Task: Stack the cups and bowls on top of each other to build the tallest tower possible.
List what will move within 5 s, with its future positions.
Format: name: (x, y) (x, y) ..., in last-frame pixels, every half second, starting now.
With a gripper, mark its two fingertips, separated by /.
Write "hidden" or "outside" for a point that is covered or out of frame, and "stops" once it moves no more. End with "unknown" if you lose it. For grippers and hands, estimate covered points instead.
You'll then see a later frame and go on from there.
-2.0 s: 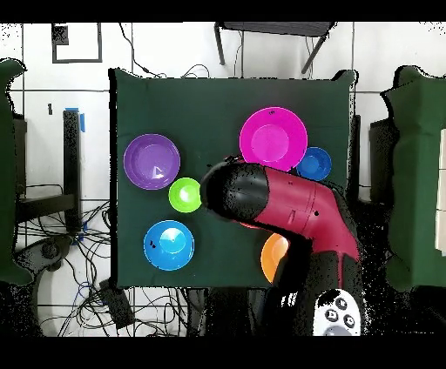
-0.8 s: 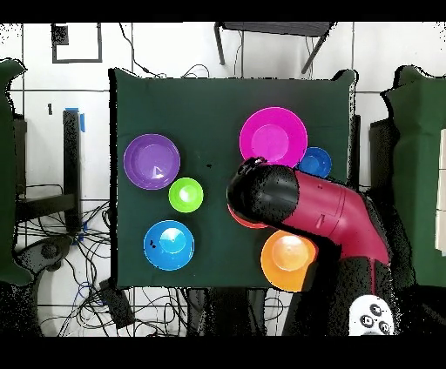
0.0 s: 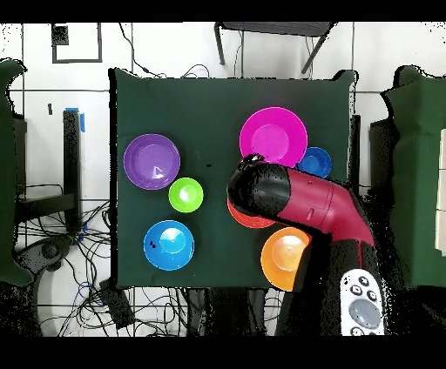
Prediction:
gripper: (266, 170)/(266, 170) (262, 172)/(262, 172) (257, 180)/(257, 180) (255, 184)/(255, 184) (253, 188)/(253, 188) (251, 192)/(251, 192) (252, 188)/(252, 188) (254, 189)/(254, 189) (258, 191)/(258, 191) (253, 196)/(253, 196) (249, 198)/(249, 198)

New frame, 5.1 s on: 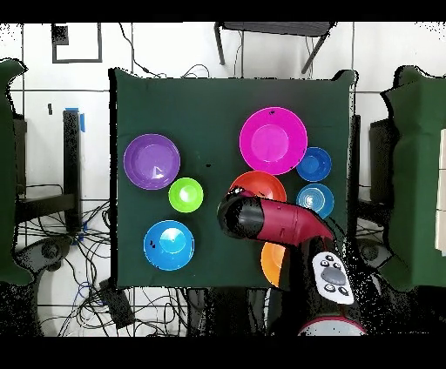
gripper: (248, 198)/(248, 198) (246, 198)/(246, 198) (238, 197)/(249, 205) (238, 195)/(250, 203) (242, 190)/(254, 199) (238, 189)/(250, 198) (222, 189)/(234, 197) (204, 193)/(215, 201) (201, 188)/(210, 198) (206, 179)/(215, 190) (206, 174)/(215, 184)

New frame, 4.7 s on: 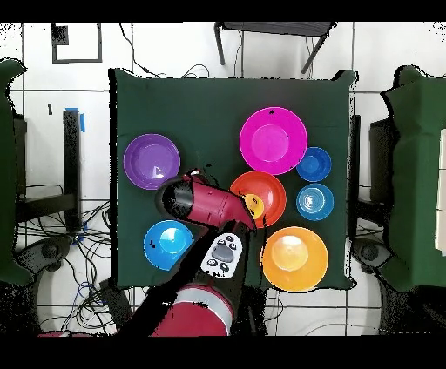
gripper: (207, 177)/(215, 187) (206, 173)/(214, 184) (202, 170)/(210, 181) (187, 170)/(194, 181) (183, 174)/(190, 186) (189, 177)/(196, 188) (194, 175)/(200, 187) (192, 176)/(198, 187) (191, 177)/(197, 188) (193, 175)/(198, 187) (195, 175)/(200, 186)

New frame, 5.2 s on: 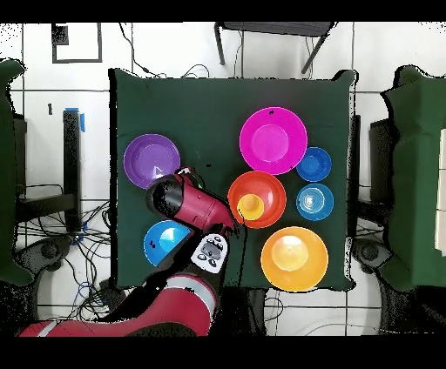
green cup: (187, 194) (187, 194) (188, 195) (188, 196) (188, 196) (188, 196) (189, 197) (189, 198) (192, 199) (198, 200) (194, 201)
gripper: (195, 175)/(200, 186) (192, 175)/(197, 187) (187, 176)/(193, 188) (186, 177)/(192, 188) (188, 179)/(194, 190) (191, 180)/(197, 191) (192, 180)/(197, 191) (191, 181)/(196, 193) (191, 186)/(194, 190) (192, 185)/(192, 185) (189, 185)/(189, 185)

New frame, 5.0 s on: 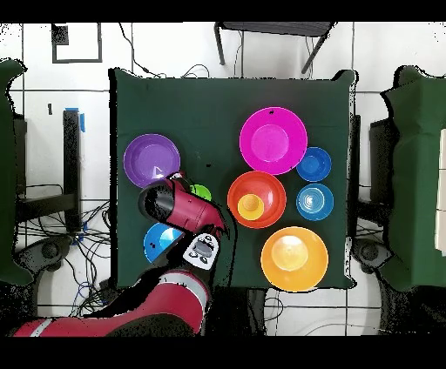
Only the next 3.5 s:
green cup: (194, 201) hidden (194, 220) hidden hidden hidden hidden hidden
gripper: (189, 185)/(189, 185) (188, 195)/(188, 195) (200, 204)/(200, 204) (213, 198)/(213, 198) (231, 185)/(231, 185) (253, 182)/(253, 182) (255, 178)/(255, 178) (251, 167)/(251, 167)

